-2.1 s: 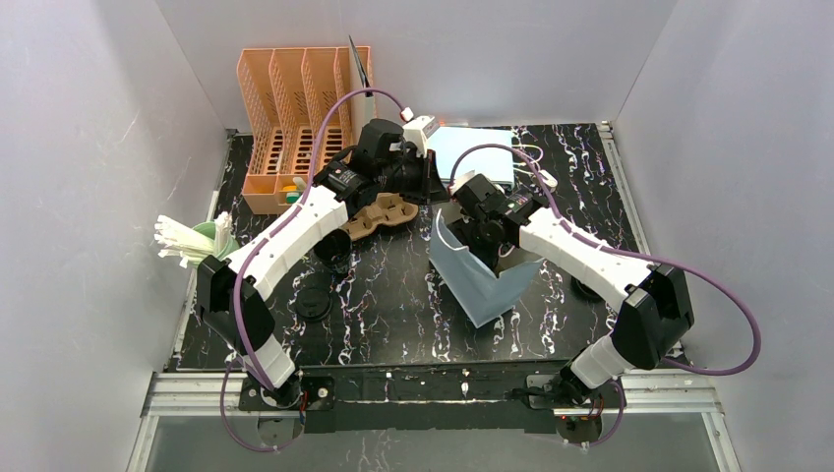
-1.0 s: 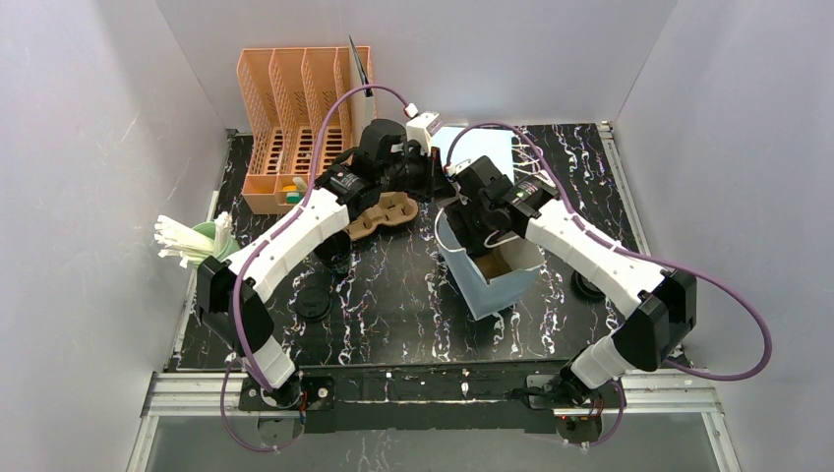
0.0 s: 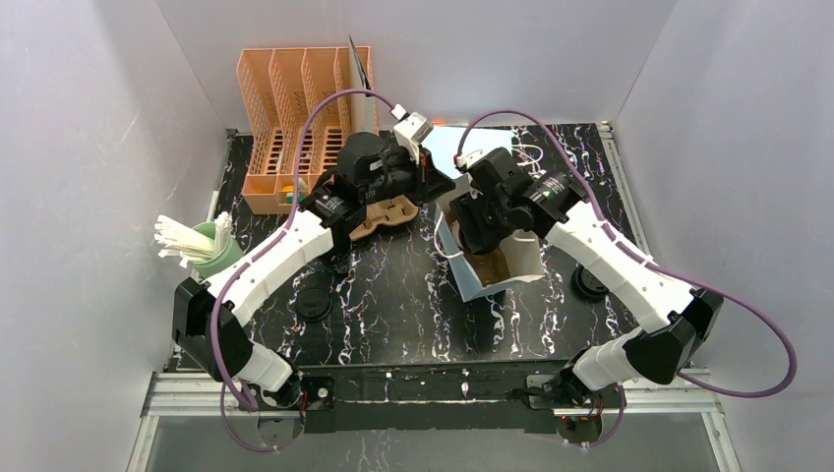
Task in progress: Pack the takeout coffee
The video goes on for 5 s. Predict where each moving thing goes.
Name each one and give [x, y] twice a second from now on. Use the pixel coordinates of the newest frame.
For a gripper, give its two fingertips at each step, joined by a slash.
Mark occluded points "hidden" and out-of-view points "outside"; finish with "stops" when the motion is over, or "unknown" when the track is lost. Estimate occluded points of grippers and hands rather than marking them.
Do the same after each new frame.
light blue paper bag: [487, 240] [485, 234] [482, 229] [480, 224] [480, 228] [479, 230] [474, 222] [469, 213] [470, 207] [472, 211] [476, 236]
black lidded coffee cup: [478, 239] [481, 242] [483, 245] [485, 248] [485, 249] [482, 253] [481, 249] [481, 243] [479, 240] [480, 241] [487, 255]
brown pulp cup carrier: [480, 250] [476, 241] [472, 232] [469, 224] [471, 231] [471, 236] [469, 230] [467, 222] hidden hidden [468, 240]
left gripper: [452, 189]/[455, 185] [450, 185]/[453, 181] [449, 181]/[451, 177] [447, 177]/[449, 173] [445, 180]/[448, 177] [443, 184]/[446, 180] [441, 183]/[444, 179] [439, 183]/[442, 179] [439, 175]/[442, 171] [439, 174]/[441, 170] [438, 191]/[440, 187]
right gripper: [464, 246]/[493, 237] [466, 250]/[495, 240] [468, 253]/[497, 243] [471, 256]/[499, 245] [470, 257]/[500, 246] [467, 261]/[497, 250] [467, 257]/[496, 246] [467, 249]/[495, 239] [465, 247]/[494, 236] [466, 249]/[495, 238] [473, 262]/[502, 250]

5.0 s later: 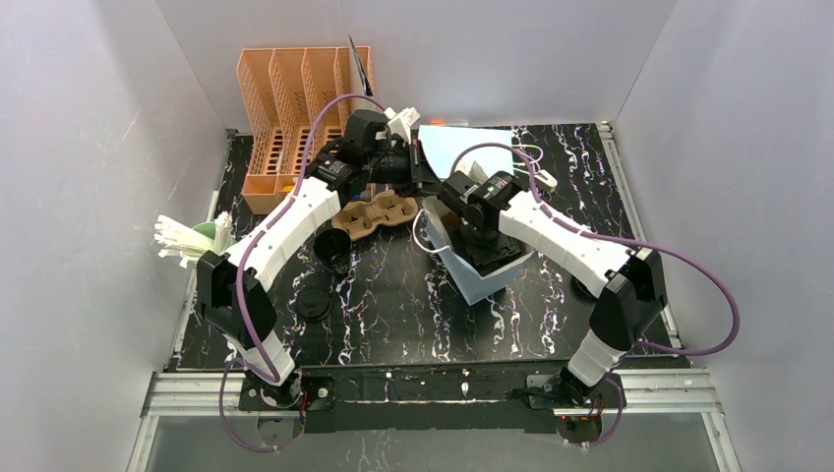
left gripper: [438, 190]/[440, 186] [437, 196]/[439, 192] [430, 192]/[433, 188] [423, 188]/[426, 184] [425, 186]/[427, 183] [425, 186]/[427, 183] [423, 186]/[426, 183] [421, 187]/[424, 183] [420, 189]/[423, 185] [420, 189]/[422, 185] [425, 178]/[428, 174]
right gripper: [473, 262]/[502, 250] [472, 259]/[500, 249] [471, 259]/[500, 248] [471, 258]/[499, 248] [470, 258]/[499, 248] [468, 257]/[500, 246] [463, 251]/[500, 240] [460, 238]/[496, 226] [462, 206]/[493, 197] [473, 190]/[491, 185] [485, 207]/[495, 203]

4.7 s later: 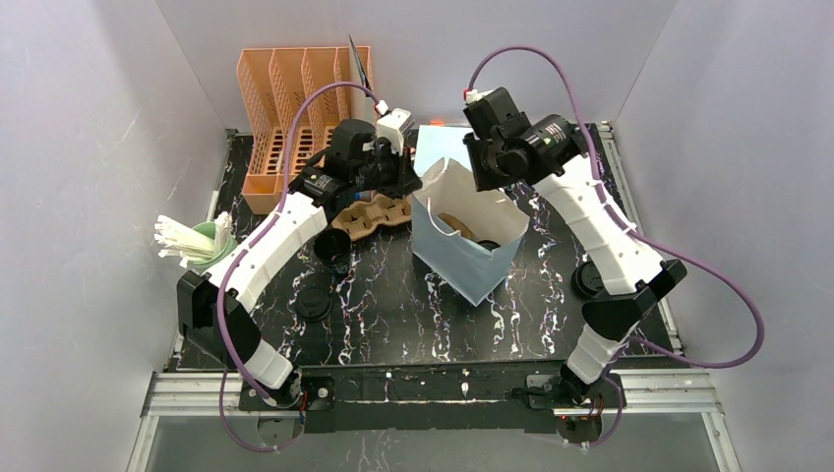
light blue paper bag: [469, 233] [463, 220] [463, 212] [463, 214] [477, 237] [476, 236] [476, 236] [476, 236] [472, 232] [466, 223] [464, 210]
black lidded coffee cup: [485, 253] [469, 242] [461, 237] [461, 253] [479, 264] [478, 265] [478, 265] [478, 265] hidden hidden hidden
brown pulp cup carrier: [464, 241] [459, 219] [459, 206] [459, 219] [475, 248] [474, 248] [474, 248] [474, 248] hidden hidden hidden
left gripper: [420, 189]/[422, 185] [428, 170]/[432, 166] [435, 160]/[439, 155] [440, 163]/[444, 158] [447, 174]/[451, 169] [434, 162]/[448, 149] [413, 189]/[431, 175] [424, 208]/[437, 198] [436, 198]/[446, 190] [451, 165]/[458, 158] [472, 143]/[487, 136]
right gripper: [478, 190]/[490, 186] [490, 219]/[499, 214] [496, 237]/[504, 232] [490, 209]/[500, 205] [491, 188]/[523, 193] [495, 163]/[529, 165] [474, 155]/[508, 157] [482, 167]/[501, 168] [494, 183]/[509, 184] [510, 202]/[528, 205] [525, 211]/[545, 217]

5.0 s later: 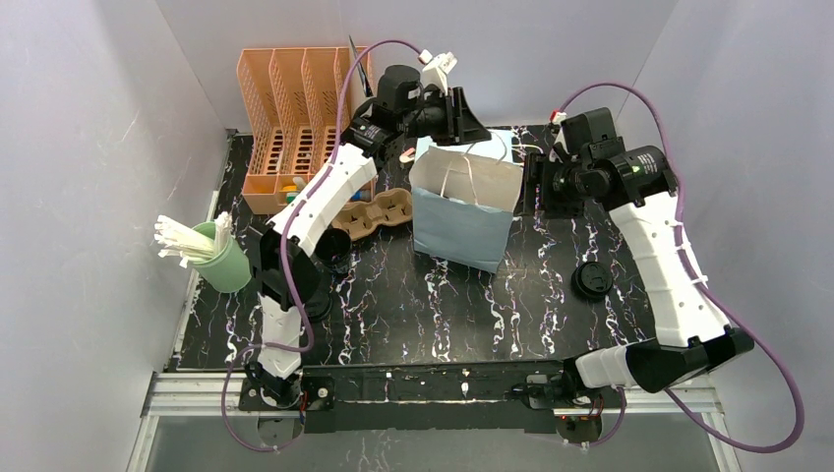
light blue paper bag: [465, 209] [468, 209] [468, 209] [468, 209] [484, 206] [535, 210] stops
black lidded coffee cup: hidden hidden hidden hidden [469, 200] [522, 197] stops
left gripper: [474, 143]/[491, 136] [410, 138]/[432, 124] [402, 186]/[420, 175] [412, 184]/[418, 179] [424, 164]/[430, 158] [459, 162]/[475, 151] [361, 163]/[381, 146] [313, 220]/[330, 205] [300, 256]/[315, 240] [301, 262]/[314, 246] [312, 259]/[322, 247]
right gripper: [526, 210]/[546, 216] [506, 180]/[528, 178] [493, 168]/[515, 163] [491, 161]/[502, 163] [518, 169]/[526, 173] [536, 180]/[557, 182] [546, 129]/[574, 134] [394, 203]/[415, 196] [375, 244]/[389, 238] [369, 246]/[383, 244] [366, 248]/[380, 246]

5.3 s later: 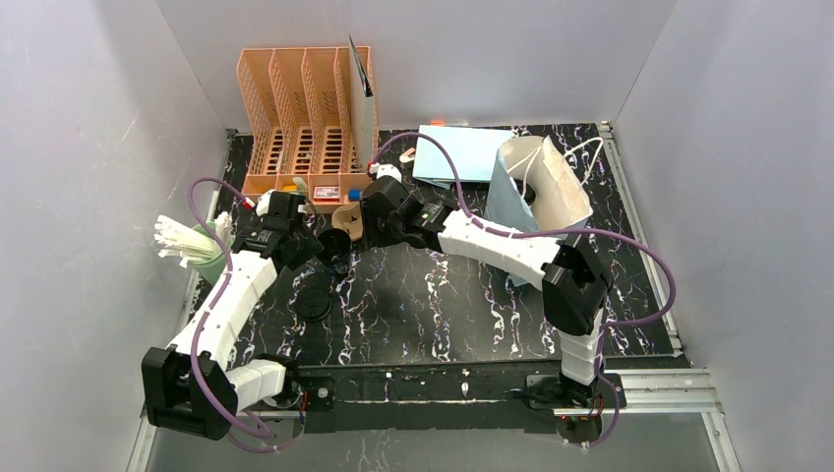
open black cup: [334, 250] [334, 250] [338, 254] [343, 257] [343, 247] [344, 233] [371, 244] [407, 264] [421, 267] [418, 272] [414, 280]
left gripper: [317, 254]/[323, 246] [319, 253]/[325, 246] [321, 255]/[327, 249] [323, 258]/[329, 251] [320, 253]/[327, 247] [317, 250]/[324, 243] [318, 260]/[327, 250] [319, 273]/[332, 260] [321, 280]/[334, 266] [323, 278]/[333, 267] [319, 272]/[328, 263]
right gripper: [364, 245]/[377, 244] [364, 245]/[377, 244] [361, 245]/[371, 243] [358, 244]/[366, 243] [356, 243]/[363, 241] [354, 235]/[360, 233] [381, 244]/[387, 242] [417, 259]/[424, 256] [432, 262]/[438, 260] [430, 266]/[436, 264] [425, 273]/[433, 271]

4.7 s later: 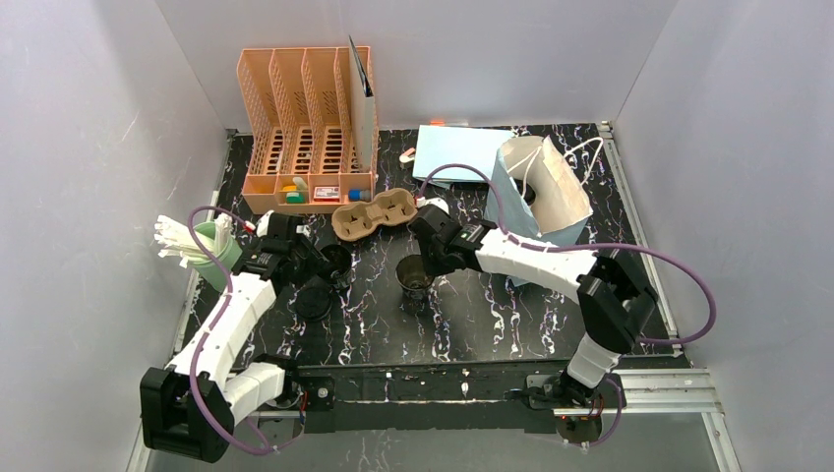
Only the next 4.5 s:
black cup stack: [335, 262] [331, 258] [320, 250] [315, 246] stops
left gripper: [323, 275]/[332, 265] [315, 270]/[323, 261] [311, 259]/[319, 249] [309, 257]/[322, 242] [308, 272]/[328, 255] [310, 286]/[331, 268] [313, 299]/[335, 281] [310, 302]/[335, 283] [310, 302]/[335, 283] [304, 299]/[329, 280]
right gripper: [426, 271]/[433, 269] [425, 275]/[433, 272] [423, 271]/[435, 268] [421, 269]/[437, 266] [421, 268]/[436, 266] [419, 263]/[434, 267] [417, 258]/[431, 269] [415, 257]/[431, 270] stops

